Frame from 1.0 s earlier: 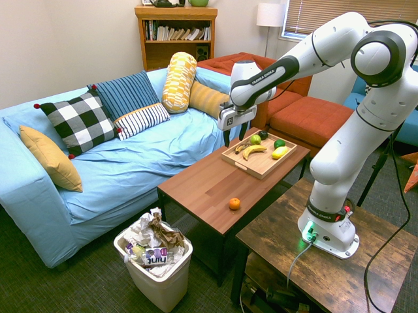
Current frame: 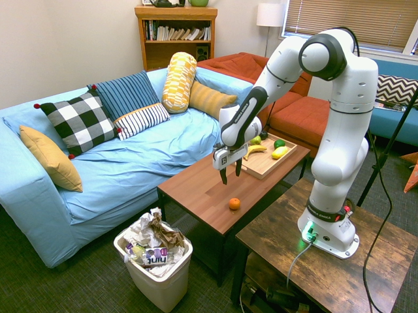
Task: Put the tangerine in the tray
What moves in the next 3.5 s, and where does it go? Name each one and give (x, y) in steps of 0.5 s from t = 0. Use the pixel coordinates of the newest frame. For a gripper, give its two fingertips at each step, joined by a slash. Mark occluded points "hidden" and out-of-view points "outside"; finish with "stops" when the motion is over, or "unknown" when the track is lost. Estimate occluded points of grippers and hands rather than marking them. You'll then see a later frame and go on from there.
orange tangerine: (234, 204) (234, 204) (234, 204) (234, 204) (234, 194) (246, 157) (262, 152) (261, 155)
robot gripper: (225, 184)/(238, 175) (227, 200)/(239, 191) (228, 208)/(240, 199) (231, 207)/(240, 200) (232, 197)/(238, 192) (243, 159)/(250, 155) (259, 153)/(266, 151) (257, 155)/(265, 153)

